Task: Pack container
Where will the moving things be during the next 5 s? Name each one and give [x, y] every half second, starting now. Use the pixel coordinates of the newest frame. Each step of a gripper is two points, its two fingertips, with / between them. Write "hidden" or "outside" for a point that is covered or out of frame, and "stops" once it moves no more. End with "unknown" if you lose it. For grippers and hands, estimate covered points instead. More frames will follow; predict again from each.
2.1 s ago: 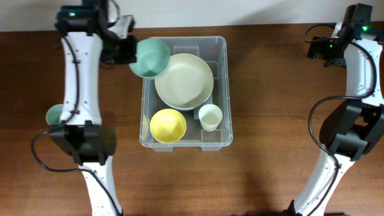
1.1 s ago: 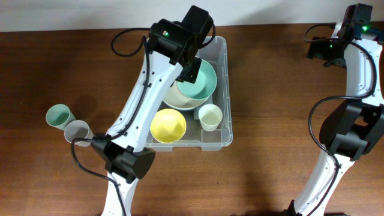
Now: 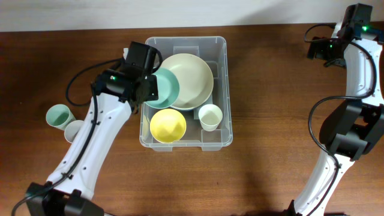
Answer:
teal bowl: [159, 88] [168, 107] [168, 120] [167, 125] stops
robot's left gripper: [140, 89]/[140, 89] [149, 107]/[149, 107] [152, 116]/[154, 116] [146, 110]/[152, 110] [82, 96]/[85, 95] [49, 100]/[52, 98] [67, 115]/[69, 113] [66, 115]/[70, 111] [56, 110]/[67, 101] [63, 115]/[74, 106] [67, 113]/[72, 108]

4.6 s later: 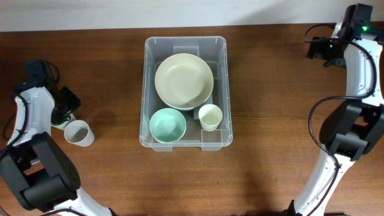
green cup: [62, 118] [58, 109] [55, 101] [52, 94] hidden hidden hidden [210, 112] stops
robot's left gripper: [65, 116]/[75, 108] [67, 113]/[72, 109] [67, 111]/[67, 111] [64, 69]/[64, 69] [181, 66]/[181, 66] [217, 93]/[217, 93] [212, 103]/[212, 103] [218, 109]/[218, 109] [215, 107]/[215, 107] [175, 85]/[184, 91] [64, 102]/[88, 91]

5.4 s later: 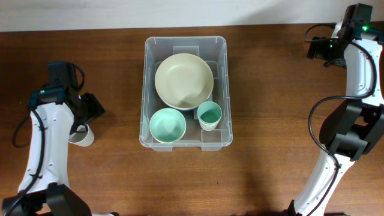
grey cup: [79, 133] [79, 133] [79, 133] [79, 133] [78, 133] [77, 132] [75, 120] [73, 85] hidden [209, 113] [209, 113]
robot's left gripper: [78, 125]/[97, 113] [79, 131]/[95, 119] [83, 128]/[88, 124] [83, 128]/[88, 125] [84, 125]/[85, 124] [84, 124]/[84, 124] [80, 120]/[80, 120] [120, 49]/[120, 49] [210, 89]/[211, 89] [217, 111]/[217, 111] [215, 101]/[219, 106]

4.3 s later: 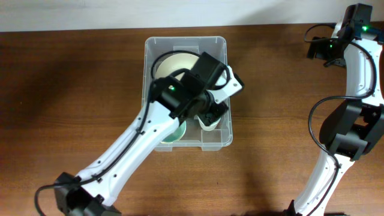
robot's left gripper: [217, 104]/[217, 104] [215, 109]/[218, 113] [181, 68]/[187, 72] [56, 66]/[78, 58] [56, 69]/[88, 57] stops
robot's right gripper: [310, 54]/[337, 61] [310, 54]/[337, 61] [310, 54]/[337, 61] [310, 54]/[337, 61] [310, 54]/[337, 61] [310, 54]/[337, 61] [306, 31]/[337, 36] outside [339, 142]/outside [276, 116]/[315, 111] [270, 126]/[305, 121]

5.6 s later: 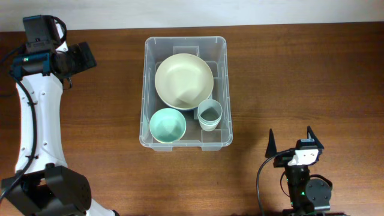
robot's left gripper: [57, 69]/[88, 57] [57, 69]/[88, 57] [57, 69]/[88, 57] [58, 69]/[90, 58] [44, 83]/[81, 69] [22, 198]/[76, 184] [65, 129]/[103, 122] [89, 129]/[121, 126] [95, 136]/[126, 133] [91, 139]/[123, 135] [90, 139]/[123, 135]

